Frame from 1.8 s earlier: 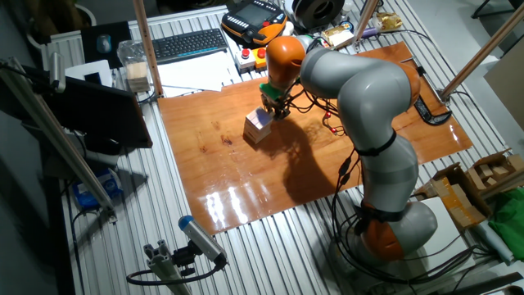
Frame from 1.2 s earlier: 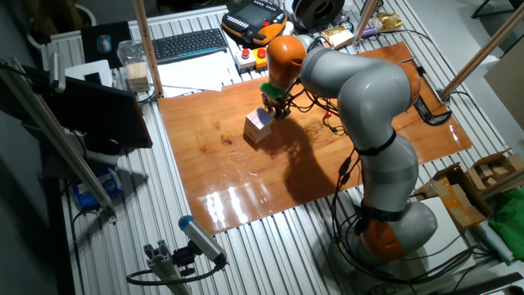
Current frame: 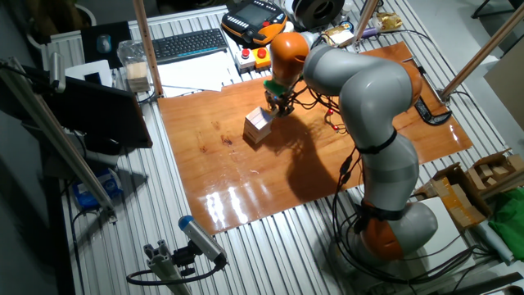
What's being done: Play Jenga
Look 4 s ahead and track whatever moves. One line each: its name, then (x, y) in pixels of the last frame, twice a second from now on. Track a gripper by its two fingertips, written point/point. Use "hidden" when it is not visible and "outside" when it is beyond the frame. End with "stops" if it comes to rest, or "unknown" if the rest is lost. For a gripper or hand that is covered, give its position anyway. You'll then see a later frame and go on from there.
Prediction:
wooden Jenga block: (269, 118) (275, 116) (278, 114) stops
robot gripper: (273, 111)/(278, 115) (279, 110)/(283, 113) (282, 108)/(287, 111) (283, 107)/(287, 111) (281, 107)/(289, 113) (282, 107)/(291, 113) (284, 107)/(293, 114) stops

